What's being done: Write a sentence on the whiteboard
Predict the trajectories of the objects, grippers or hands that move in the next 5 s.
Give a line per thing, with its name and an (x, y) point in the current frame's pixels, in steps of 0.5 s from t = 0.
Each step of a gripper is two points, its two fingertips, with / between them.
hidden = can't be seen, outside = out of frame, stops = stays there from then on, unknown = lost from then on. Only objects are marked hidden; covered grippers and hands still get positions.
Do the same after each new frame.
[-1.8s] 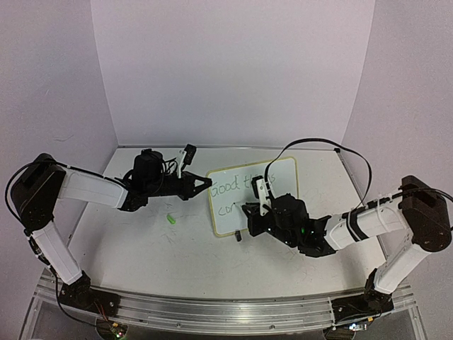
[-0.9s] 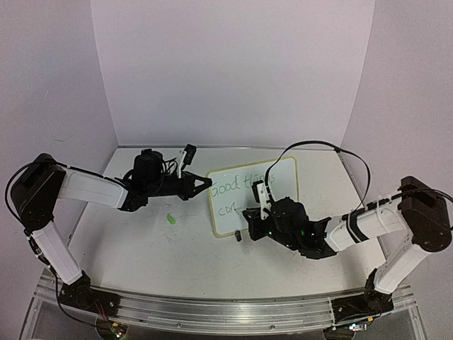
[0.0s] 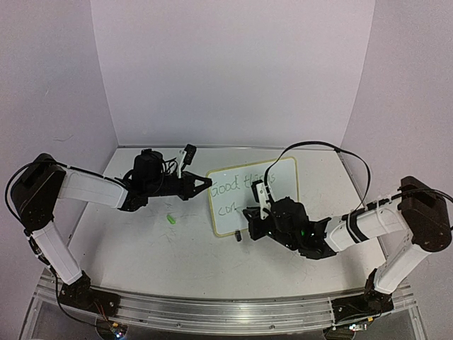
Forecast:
white marker pen: (251, 214) (251, 212) (253, 209) (253, 211) (253, 214) (253, 213) (257, 205) (257, 205) (256, 205) stops
robot's right gripper: (245, 211)/(248, 210) (246, 209)/(248, 208) (248, 206)/(250, 205) (248, 209)/(250, 208) (248, 211)/(250, 210) (248, 211)/(250, 211) (252, 203)/(254, 202) (249, 204)/(251, 203) (251, 203)/(253, 202) (251, 206)/(253, 205) (250, 207)/(252, 206)

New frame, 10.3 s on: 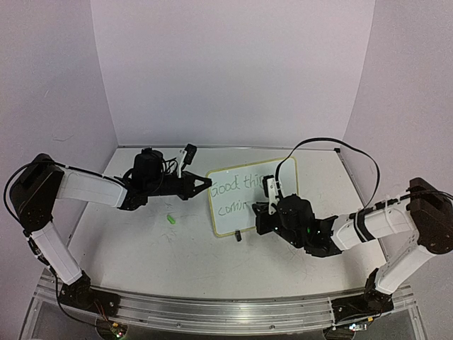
white marker pen: (259, 208) (260, 213) (264, 207) (265, 206) (263, 207) (262, 209) (263, 211) (264, 209) (264, 206) (264, 210) (263, 218)
robot's right gripper: (255, 206)/(257, 205) (256, 212)/(258, 211) (260, 202)/(262, 202) (260, 205)/(262, 204) (259, 204)/(261, 203) (257, 207)/(259, 206) (258, 208)/(260, 207) (259, 207)/(262, 206) (259, 203)/(261, 202) (260, 208)/(262, 207) (260, 216)/(262, 216)

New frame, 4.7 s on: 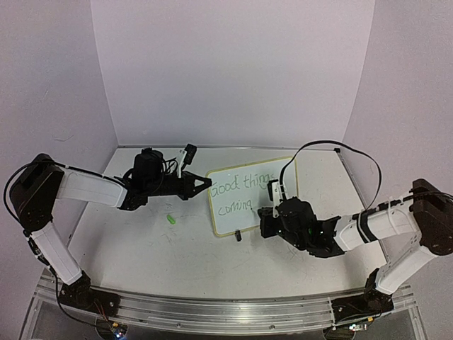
white marker pen: (265, 213) (263, 221) (270, 214) (270, 212) (267, 214) (266, 215) (268, 213) (268, 211) (288, 199) (309, 188) (298, 186)
robot's left gripper: (209, 182)/(210, 183) (209, 182)/(210, 183) (209, 182)/(210, 183) (209, 182)/(210, 183) (209, 182)/(210, 183) (209, 182)/(210, 183) (209, 182)/(210, 183) (209, 182)/(210, 183) (209, 182)/(210, 183) (201, 179)/(208, 182) (163, 174)/(180, 172)
robot's right gripper: (260, 211)/(262, 211) (258, 218)/(260, 218) (261, 213)/(263, 212) (263, 209)/(265, 208) (262, 210)/(264, 209) (260, 212)/(262, 211) (263, 210)/(265, 209) (262, 208)/(265, 208) (275, 196)/(277, 195) (305, 184)/(307, 183) (294, 180)/(297, 180)

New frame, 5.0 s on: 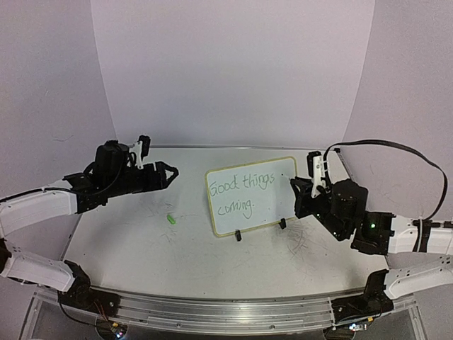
white marker pen: (297, 186) (307, 179) (309, 181) (310, 184) (310, 184) (311, 174) (263, 151) (237, 160) (231, 165) (228, 168) (220, 171)
green marker cap: (171, 219) (171, 219) (171, 219) (171, 219) (169, 221) (153, 202) (185, 176) hidden hidden hidden hidden
robot's left gripper: (161, 177)/(177, 173) (162, 213)/(176, 204) (164, 224)/(177, 215) (167, 225)/(176, 219) (168, 224)/(171, 223) (152, 199)/(155, 198) (182, 177)/(184, 180) (197, 174)/(199, 178) (199, 177)/(200, 180) stops
robot's right gripper: (292, 181)/(295, 180) (298, 176)/(300, 175) (306, 179)/(308, 179) (307, 181)/(309, 180) (307, 181)/(310, 180) (305, 168)/(307, 168) (258, 148)/(259, 147) (230, 161)/(232, 160) (224, 168)/(226, 167) (222, 169)/(224, 168) (217, 172)/(219, 171)

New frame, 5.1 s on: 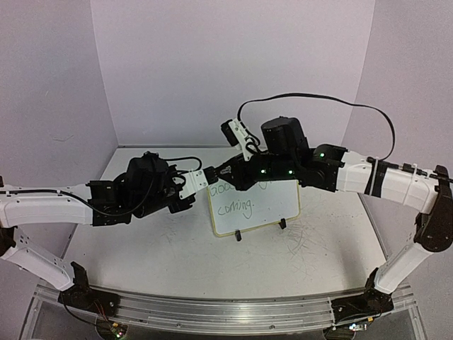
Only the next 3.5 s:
white marker pen: (219, 171) (210, 177) (203, 180) (229, 178) (338, 165) (340, 198) (332, 217) (332, 225)
green marker cap: hidden hidden hidden (217, 181) (325, 162) (327, 196) (319, 217) (320, 221)
robot's left gripper: (198, 179)/(199, 182) (194, 183)/(196, 186) (187, 188)/(188, 191) (191, 173)/(199, 190) (175, 141)/(200, 162) (172, 144)/(198, 157) (167, 133)/(195, 146) (157, 111)/(188, 122)
robot's right gripper: (216, 173)/(218, 172) (206, 179)/(208, 178) (197, 185)/(198, 184) (220, 181)/(221, 181) (343, 149)/(345, 150) (336, 198)/(337, 200) (336, 207)/(339, 214) (366, 158)/(382, 176)

